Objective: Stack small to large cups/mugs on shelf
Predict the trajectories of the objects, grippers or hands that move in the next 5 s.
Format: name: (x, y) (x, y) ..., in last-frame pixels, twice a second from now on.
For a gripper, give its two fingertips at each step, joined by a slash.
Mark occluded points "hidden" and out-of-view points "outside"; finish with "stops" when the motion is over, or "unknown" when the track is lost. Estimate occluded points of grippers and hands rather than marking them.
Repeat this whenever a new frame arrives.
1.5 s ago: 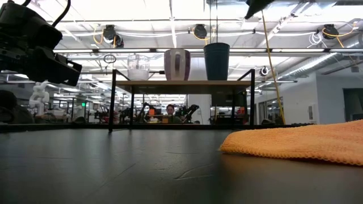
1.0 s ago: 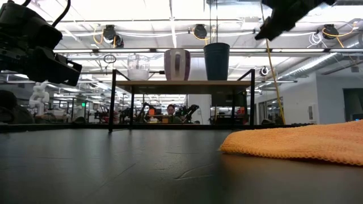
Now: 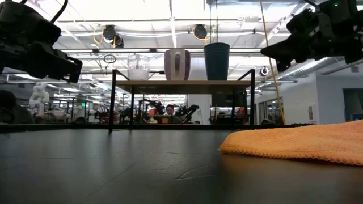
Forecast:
left gripper: (79, 66)/(75, 82) (82, 63)/(76, 80) (85, 61)/(77, 79) (78, 51)/(77, 70) (74, 49)/(74, 67) (75, 49)/(73, 66) (78, 50)/(73, 65) (84, 53)/(73, 64) (86, 60)/(71, 67) (85, 66)/(70, 72) (85, 67)/(70, 73)
right gripper: (260, 52)/(280, 70) (262, 57)/(282, 75) (264, 63)/(284, 79) (274, 46)/(282, 69) (288, 48)/(285, 64) (295, 45)/(290, 60) (294, 43)/(293, 59) (285, 50)/(294, 65) (279, 56)/(295, 69) stops

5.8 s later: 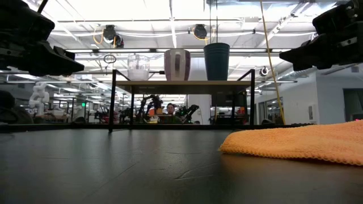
left gripper: (85, 67)/(70, 73) (85, 67)/(70, 73) (84, 61)/(71, 73) (91, 56)/(75, 68) (97, 59)/(78, 74) (96, 57)/(79, 75) (95, 56)/(80, 74) (97, 53)/(80, 69) (96, 51)/(81, 67) (94, 47)/(82, 64) (94, 54)/(81, 68)
right gripper: (279, 56)/(295, 69) (279, 56)/(295, 69) (279, 56)/(295, 69) (279, 56)/(295, 69) (279, 56)/(295, 71) (284, 50)/(295, 71) (297, 39)/(295, 67) (299, 35)/(294, 60) (291, 45)/(295, 62) (282, 50)/(293, 64) (277, 61)/(292, 73)

